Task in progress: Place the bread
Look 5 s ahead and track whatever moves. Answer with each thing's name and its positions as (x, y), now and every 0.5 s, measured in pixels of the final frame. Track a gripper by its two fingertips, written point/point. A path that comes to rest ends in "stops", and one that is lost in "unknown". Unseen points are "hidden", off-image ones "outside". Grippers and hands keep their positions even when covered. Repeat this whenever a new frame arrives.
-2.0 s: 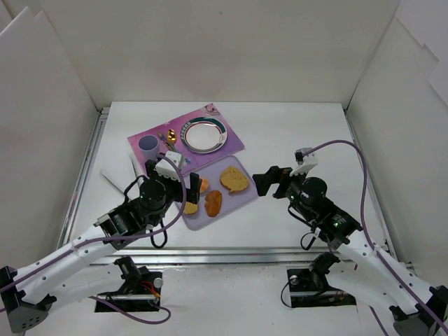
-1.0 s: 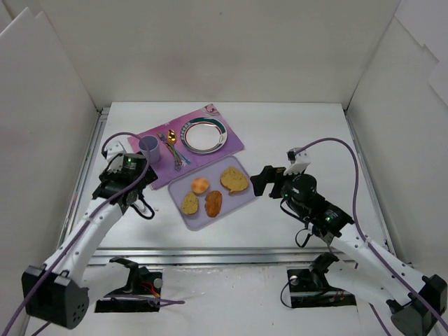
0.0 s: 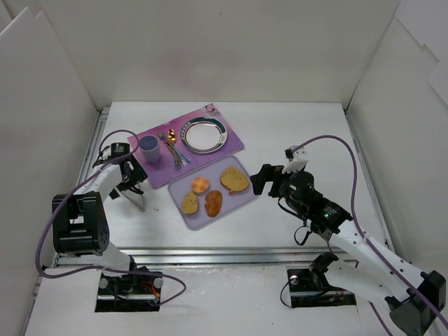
metal tongs: (128, 184) (128, 184) (127, 185) (126, 184) (124, 176) (119, 157) (149, 156) (184, 175) (186, 190) (186, 192) (188, 195)
left gripper: (112, 197)/(145, 178) (113, 196)/(144, 178) (112, 196)/(140, 179) (113, 194)/(138, 180) (115, 182)/(132, 175) (109, 161)/(128, 156) (140, 154)/(157, 158) (176, 172)/(192, 183) (178, 187)/(196, 198) (179, 188)/(197, 199) (182, 190)/(199, 202)

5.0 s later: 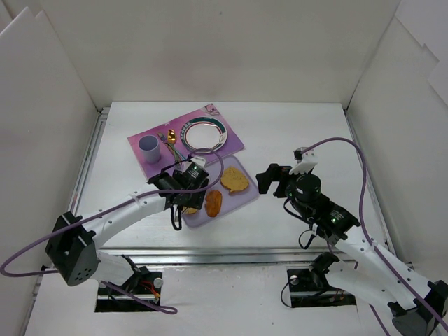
metal tongs: (188, 195) (191, 195) (192, 189) (198, 162) (193, 138) (197, 140) (197, 143) (196, 135) (174, 135) (134, 158) (119, 175)
left gripper: (182, 190)/(199, 202) (184, 192)/(199, 202) (186, 187)/(200, 196) (191, 160)/(207, 169) (185, 134)/(201, 140) (189, 136)/(205, 143) (189, 137)/(206, 147) (187, 130)/(206, 140) (166, 134)/(186, 139) (126, 165)/(147, 162) (111, 184)/(134, 178)

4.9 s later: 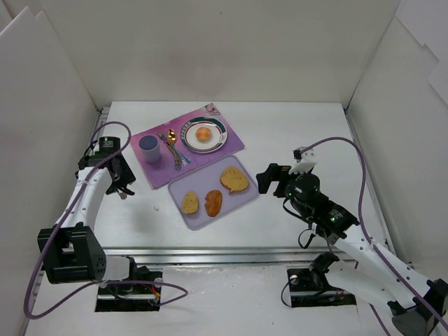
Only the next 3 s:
metal tongs: (117, 172) (124, 182) (131, 190) (130, 188) stops
left gripper: (110, 182)/(132, 176) (115, 190)/(137, 182) (120, 196)/(141, 187) (116, 196)/(144, 183) (108, 189)/(142, 173) (114, 164)/(151, 161) (136, 161)/(177, 174)

